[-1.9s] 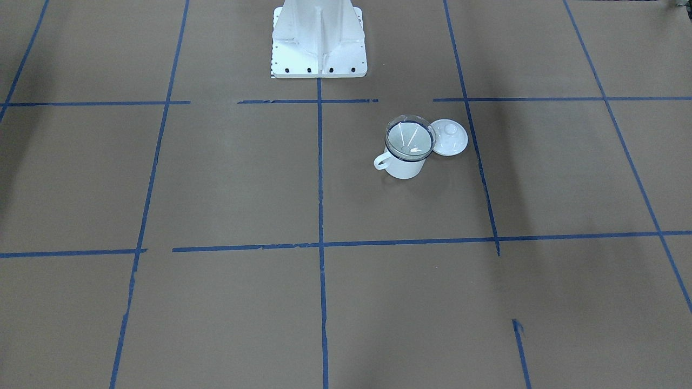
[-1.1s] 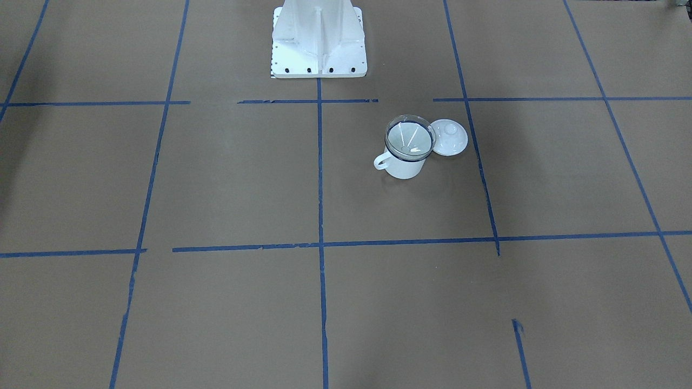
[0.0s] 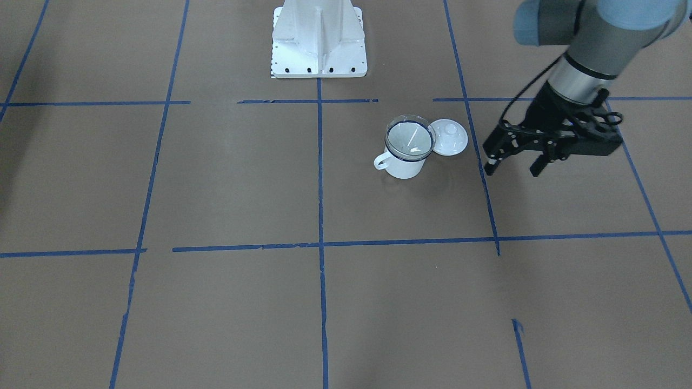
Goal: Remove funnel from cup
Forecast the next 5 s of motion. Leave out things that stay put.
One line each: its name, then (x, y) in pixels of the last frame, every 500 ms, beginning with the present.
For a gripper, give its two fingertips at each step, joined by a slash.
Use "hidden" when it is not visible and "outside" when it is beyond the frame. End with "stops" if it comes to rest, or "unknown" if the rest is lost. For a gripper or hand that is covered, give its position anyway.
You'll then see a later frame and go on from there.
clear plastic funnel: (409, 140) (409, 140) (409, 140) (409, 140) (410, 142) (413, 146) (416, 150) (426, 173) (448, 235) (467, 290) (469, 292)
robot's left gripper: (533, 175)/(491, 174) (441, 143)/(402, 146) (416, 140)/(378, 143) (407, 142)/(373, 146) (396, 142)/(379, 144) (390, 136)/(389, 136) (409, 111)/(407, 111) (413, 177)/(412, 177) (449, 261)/(449, 262) (471, 290)/(471, 291) (473, 290)/(473, 294)

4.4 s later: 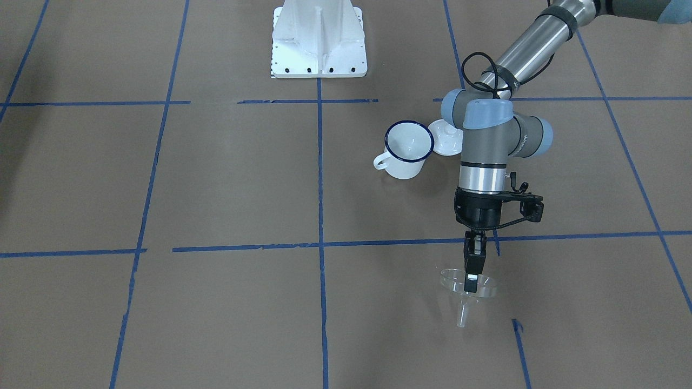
robot's left gripper: (470, 289)/(470, 290) (473, 291)/(473, 294) (469, 282)/(467, 290) (462, 229)/(442, 238) (512, 145)/(479, 146) (505, 120)/(471, 121) (477, 135)/(443, 138) (466, 133)/(434, 135) (463, 132)/(435, 134) stops

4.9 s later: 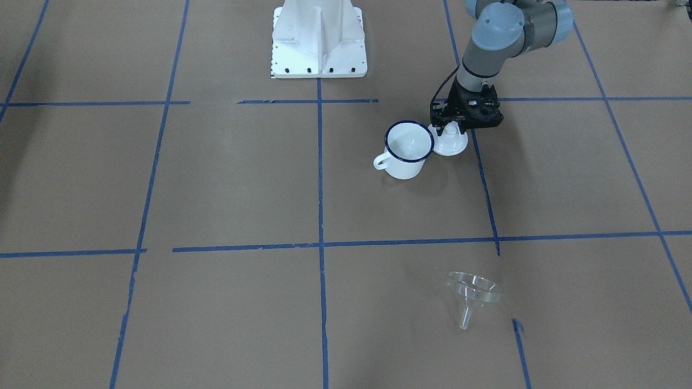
white round lid: (448, 137) (448, 136) (446, 130) (441, 120) (435, 110) (428, 118) (420, 130) (413, 138) (412, 136) stops
robot's left gripper: (461, 132)/(439, 134) (461, 132)/(443, 133) (457, 126)/(444, 127) (476, 88)/(462, 88) (452, 93)/(437, 95) (436, 131)/(421, 133) (429, 133)/(414, 135) (425, 130)/(411, 132) stops

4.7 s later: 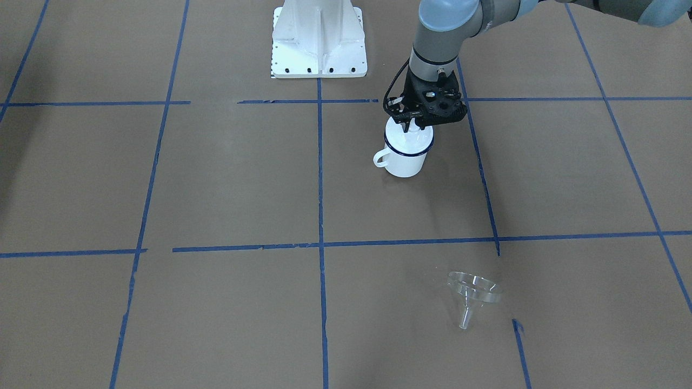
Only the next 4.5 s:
robot's left gripper: (420, 128)/(406, 130) (419, 131)/(405, 132) (421, 129)/(399, 131) (442, 129)/(403, 134) (533, 149)/(488, 147) outside/(644, 137) outside outside stops

